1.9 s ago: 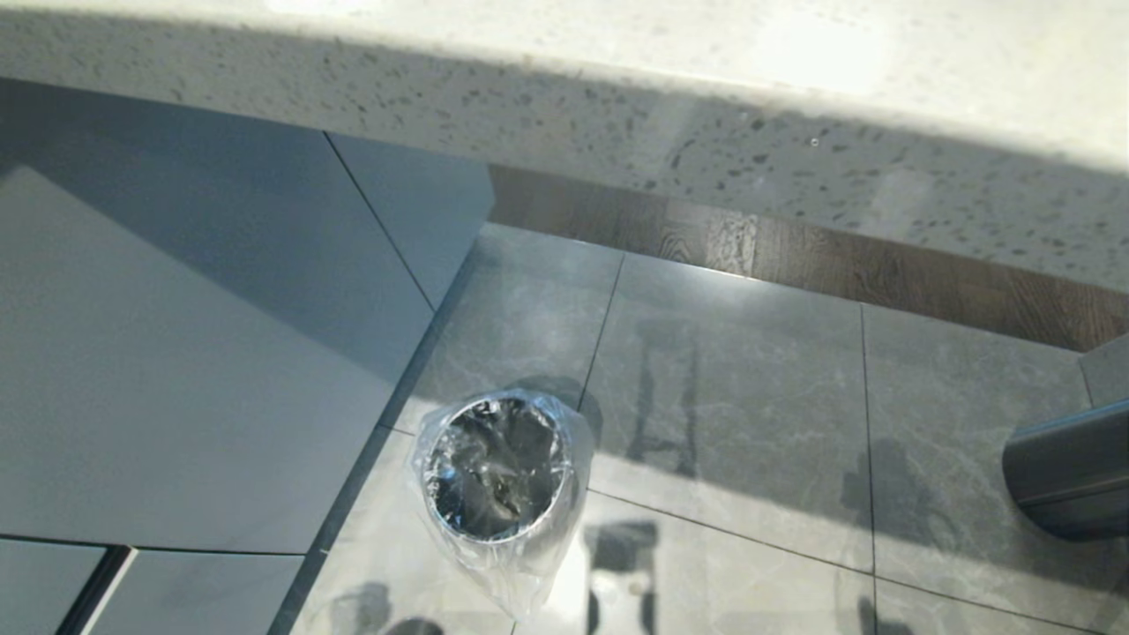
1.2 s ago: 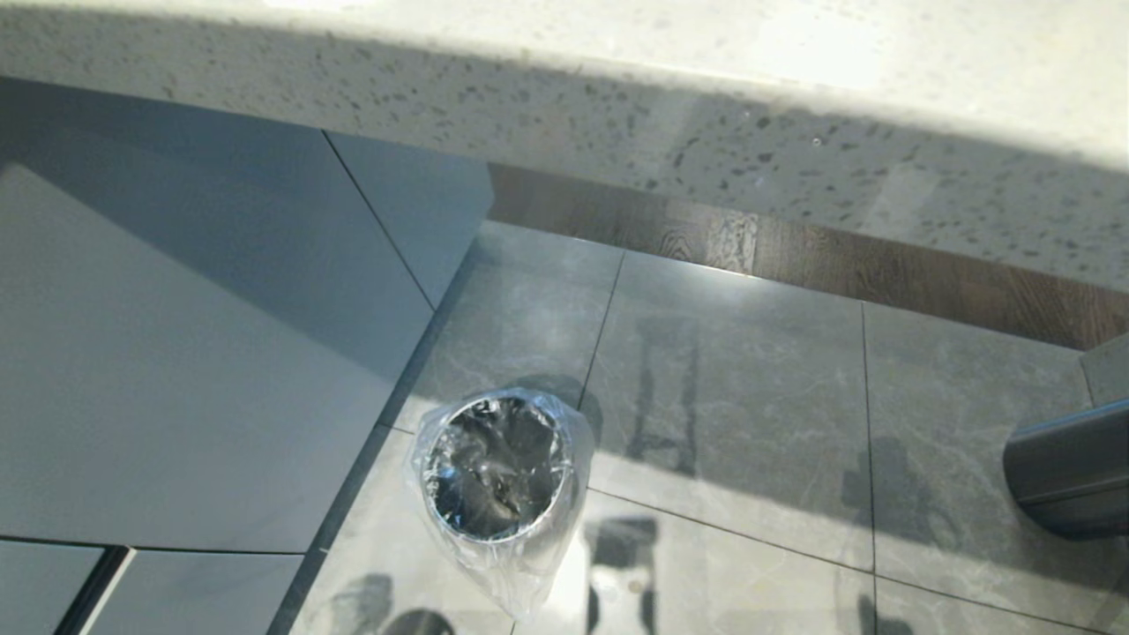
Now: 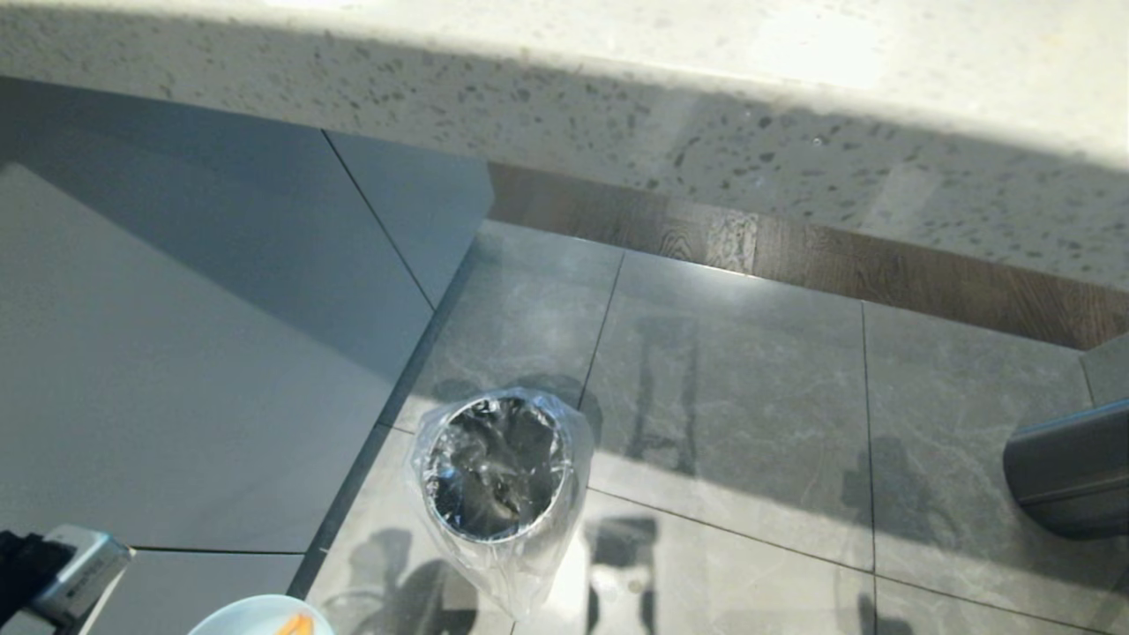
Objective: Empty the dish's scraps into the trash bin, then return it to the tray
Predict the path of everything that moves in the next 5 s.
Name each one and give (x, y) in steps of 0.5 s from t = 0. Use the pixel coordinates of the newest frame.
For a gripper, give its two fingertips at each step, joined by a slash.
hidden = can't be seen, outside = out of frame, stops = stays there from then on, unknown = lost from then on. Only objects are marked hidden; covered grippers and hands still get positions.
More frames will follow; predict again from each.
light blue bowl: (263, 623) (282, 602) (300, 579) (294, 569) (298, 555) (360, 508) (422, 462) (477, 410) (471, 394) (460, 396) (450, 407)
orange and yellow food scraps: (298, 626) (309, 606) (314, 587) (307, 577) (310, 562) (370, 515) (430, 469) (482, 411) (475, 395) (463, 398) hidden
robot's left gripper: outside (234, 607)/(238, 608) (249, 571)/(253, 572) (239, 555)/(244, 556) (240, 536)/(244, 537) (308, 475)/(312, 476) (386, 432)/(389, 434) (450, 376)/(453, 378) (450, 354)/(453, 355) (433, 363)/(435, 366) (436, 369)/(437, 372)

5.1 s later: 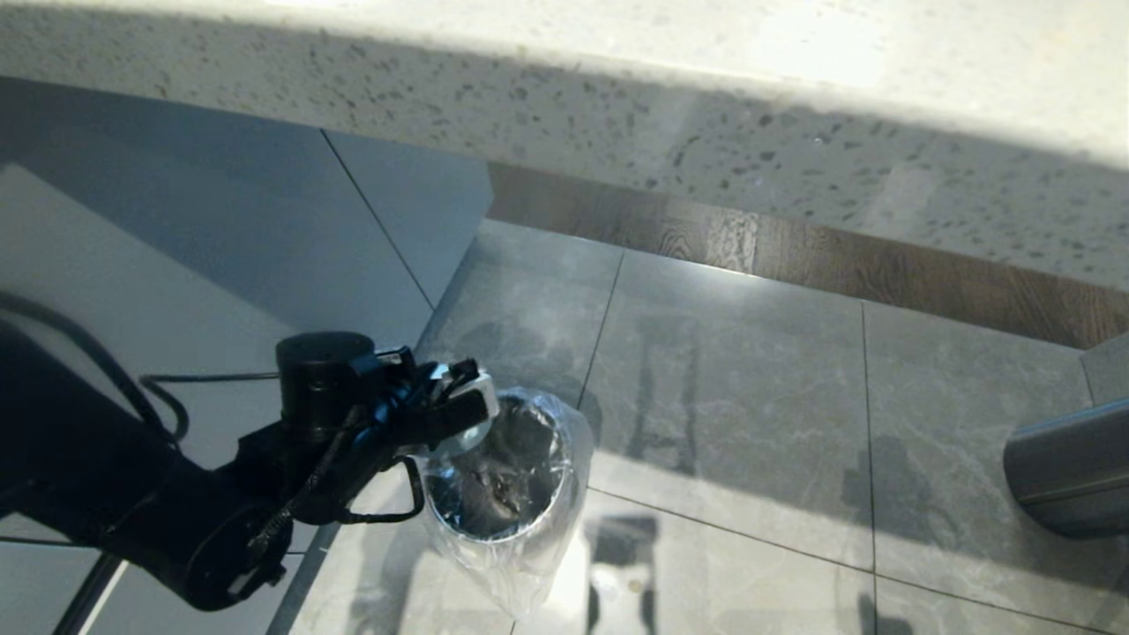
light blue bowl: (448, 409) (458, 376) (471, 345) (476, 312) (477, 330) (485, 340) (478, 319) (467, 313) (463, 318) (463, 327) (464, 333)
orange and yellow food scraps: hidden hidden (480, 344) (481, 319) (478, 336) (483, 345) (477, 325) (467, 322) (463, 334) (465, 347) (468, 353)
robot's left gripper: (438, 371)/(439, 374) (446, 337)/(447, 340) (454, 310)/(455, 314) (445, 273)/(448, 276) (443, 294)/(445, 297) (461, 306)/(464, 309) (448, 278)/(450, 281) (440, 269)/(442, 273) (452, 277)/(453, 280) (466, 292)/(466, 296) (470, 303)/(470, 306)

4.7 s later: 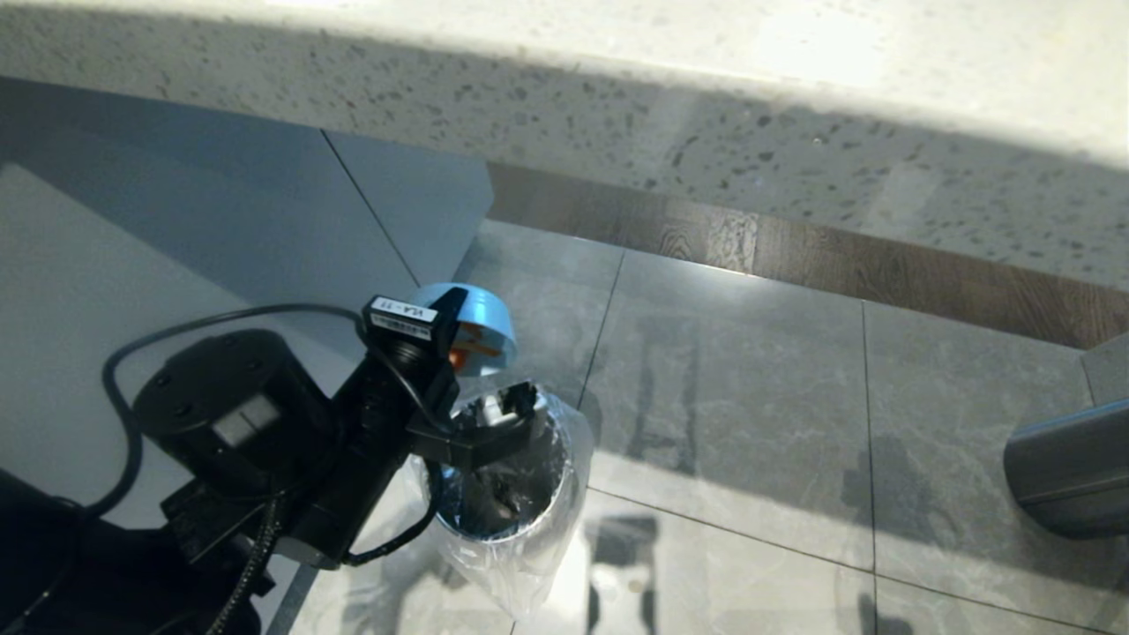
light blue bowl: (460, 332) (468, 335) (473, 338) (480, 338) (475, 329) (469, 311) (460, 287) (447, 270) (431, 265) (422, 265) (414, 319)
orange and yellow food scraps: (464, 351) (471, 355) (481, 379) (489, 393) (486, 387) (485, 383) (504, 437) (512, 464) (512, 471) (516, 482) (519, 487)
robot's left gripper: (468, 298)/(468, 302) (476, 307)/(476, 310) (487, 301)/(487, 304) (492, 308)/(492, 311) (485, 296)/(485, 300) (481, 276)/(481, 279) (474, 246)/(474, 250) (463, 229)/(463, 233) (444, 224)/(445, 228) (445, 230)/(446, 234) (444, 264)/(444, 268)

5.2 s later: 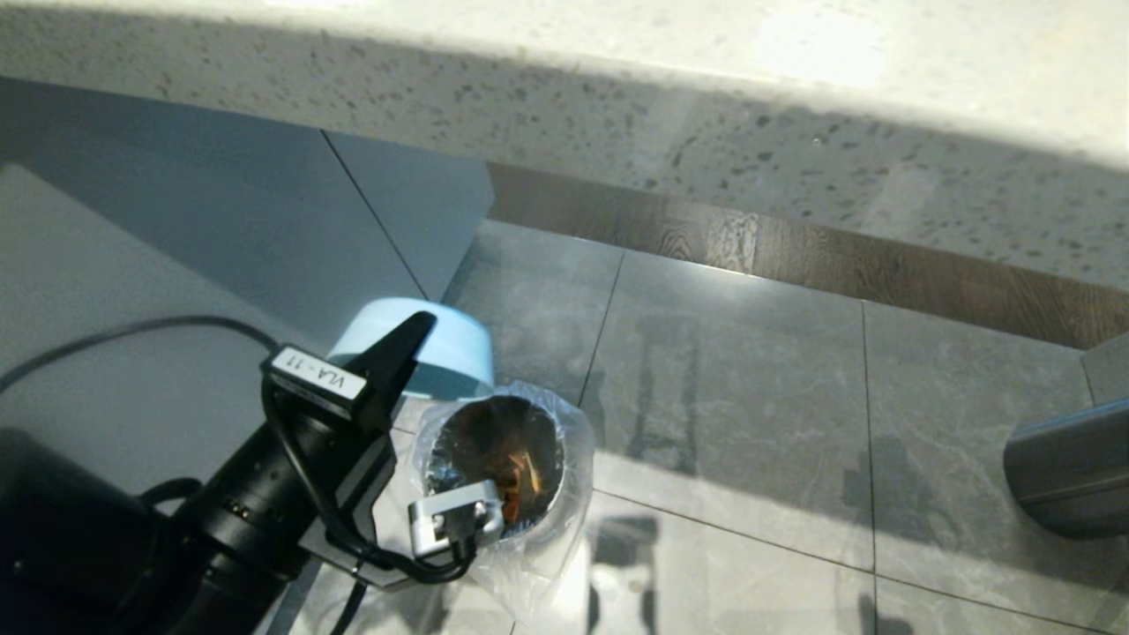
light blue bowl: (411, 351) (308, 428) (206, 505) (143, 570) (160, 608) (168, 620) (162, 624) stops
robot's left gripper: (435, 322)/(435, 325) (314, 345)/(317, 349) (171, 446)/(177, 449) (60, 561)/(67, 562) (89, 630)/(95, 631) outside outside stops

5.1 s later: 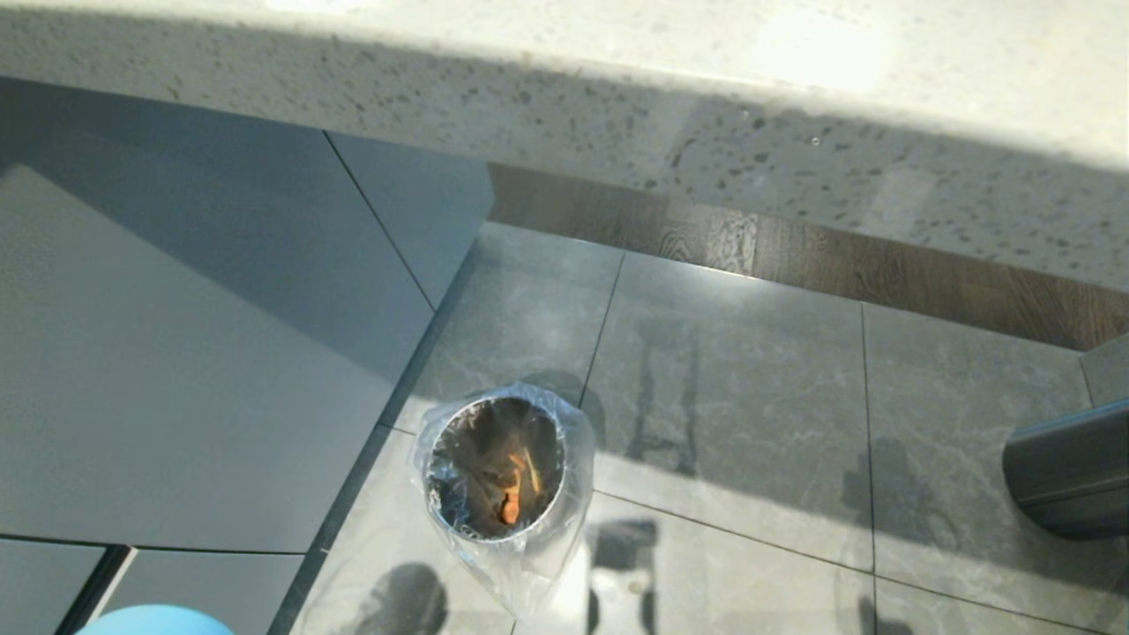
orange and yellow food scraps: (519, 487) (519, 487) (519, 487) (519, 487) (519, 487) (519, 497) (520, 514) (522, 529) (525, 542) stops

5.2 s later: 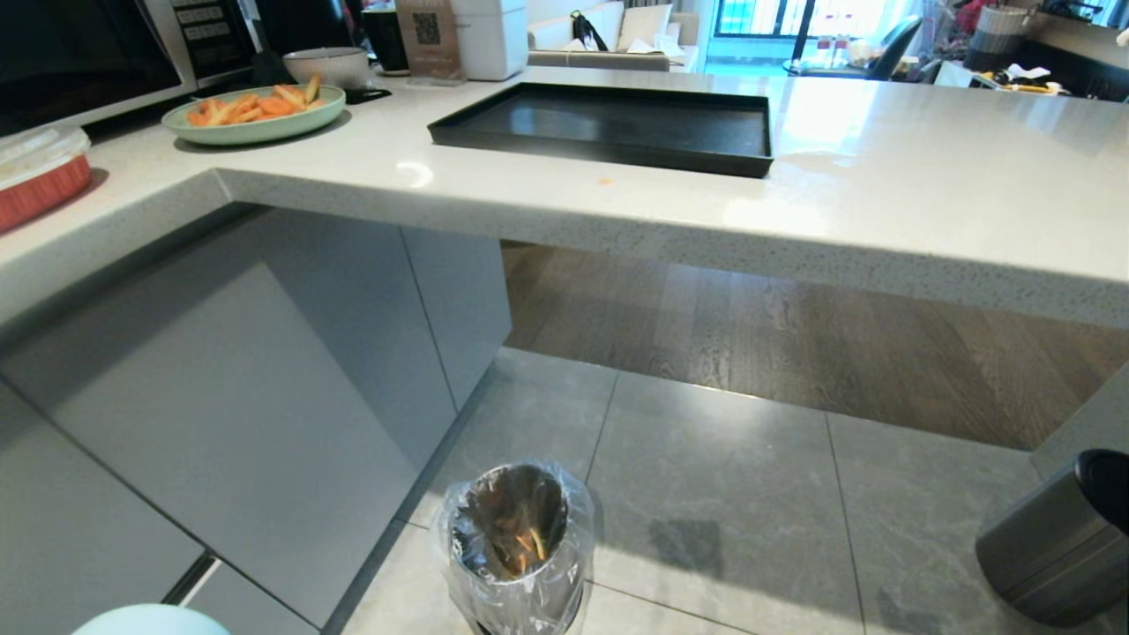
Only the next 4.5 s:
orange and yellow food scraps: (527, 549) (527, 549) (527, 549) (507, 554) (487, 559) (388, 592) (381, 595) (381, 600) hidden hidden

